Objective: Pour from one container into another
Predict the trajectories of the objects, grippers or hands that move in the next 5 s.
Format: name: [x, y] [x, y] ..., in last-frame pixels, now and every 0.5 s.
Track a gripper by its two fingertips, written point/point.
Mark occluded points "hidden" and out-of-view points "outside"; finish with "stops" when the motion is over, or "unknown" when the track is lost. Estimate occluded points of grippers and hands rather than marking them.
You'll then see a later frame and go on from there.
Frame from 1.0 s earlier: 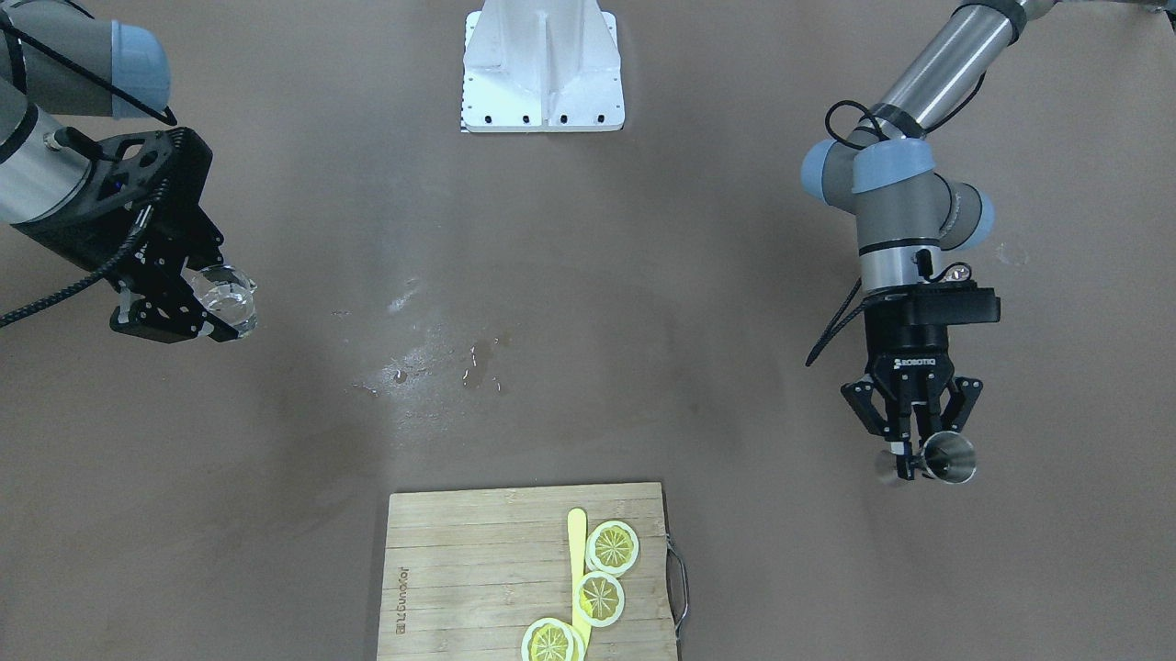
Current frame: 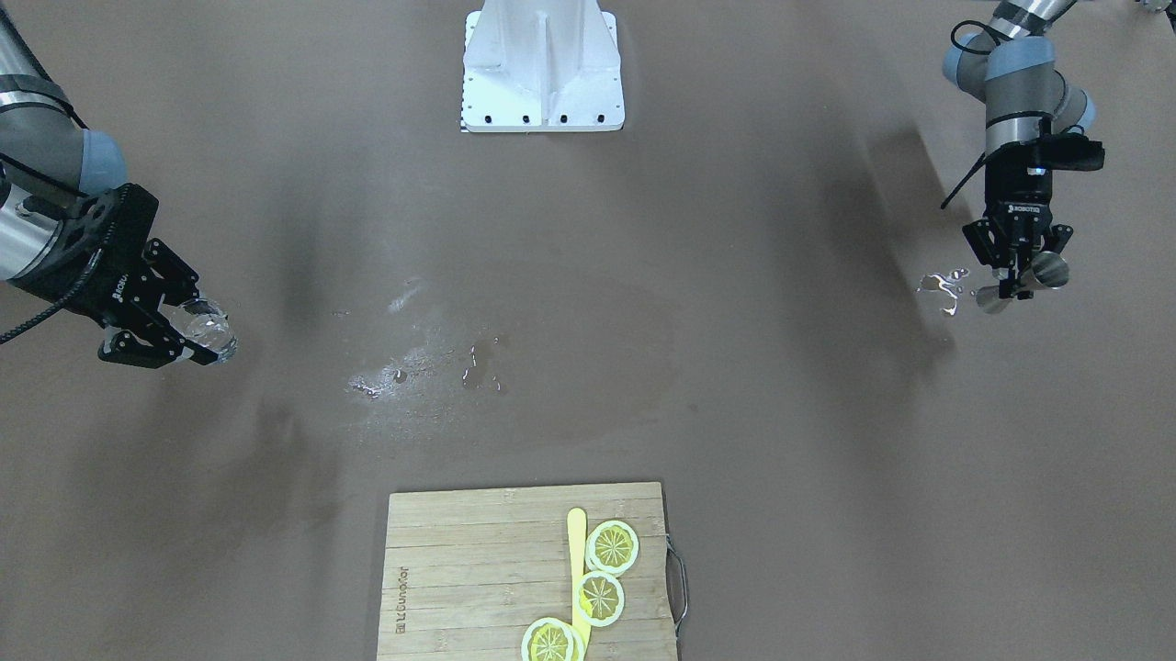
small clear glass cup: [206, 332] [215, 340] [224, 347] [236, 349] [251, 336] [259, 333] [268, 329] stops
steel double-cone jigger: [1025, 281] [1012, 270] [999, 258] [987, 250] stops
robot's left gripper: [1019, 294]/[1004, 293] [1009, 274]/[996, 273] [998, 271]/[986, 271] [989, 272]/[977, 272] [1005, 265]/[958, 265] [1035, 249]/[978, 249] [1052, 240]/[993, 242] [1055, 244]/[991, 248] [1103, 298]/[1034, 300] outside outside
robot's right gripper: [201, 328]/[191, 364] [204, 343]/[198, 375] [212, 351]/[208, 382] [221, 342]/[218, 374] [241, 327]/[238, 359] [251, 322]/[248, 354] [260, 314]/[257, 353] [261, 299]/[258, 357] [271, 299]/[266, 358] [288, 303]/[279, 366] [302, 320]/[278, 393]

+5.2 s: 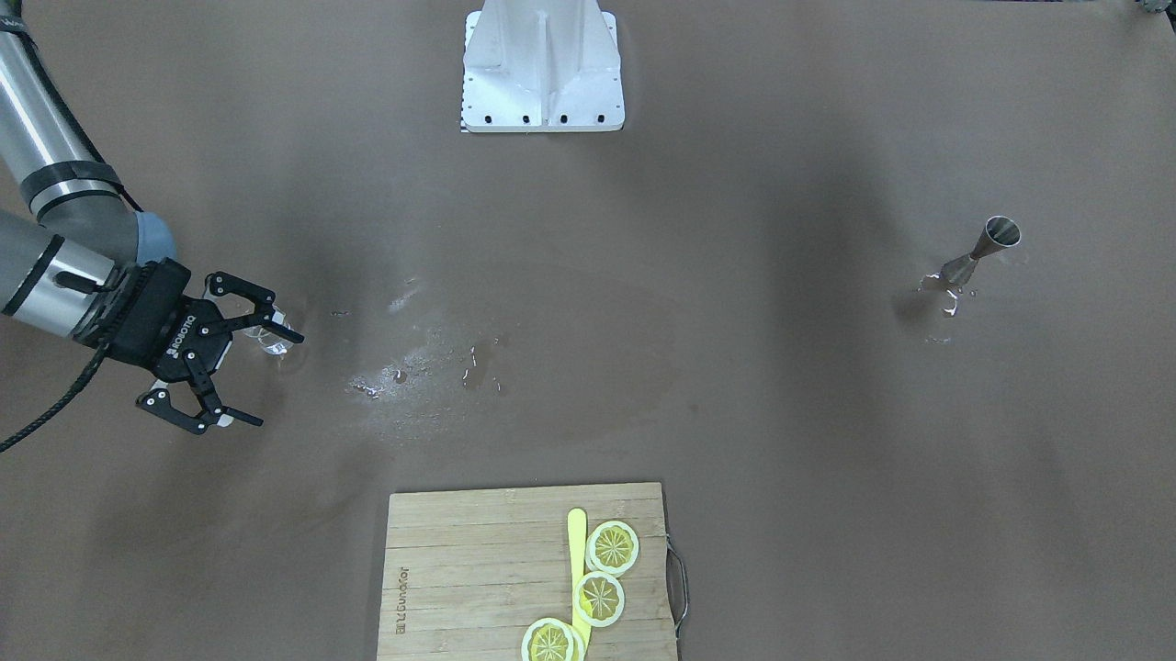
robot's right gripper: [287, 346]/[248, 424] [204, 444]/[120, 520] [78, 493]/outside [4, 465]/outside outside outside outside outside outside outside outside

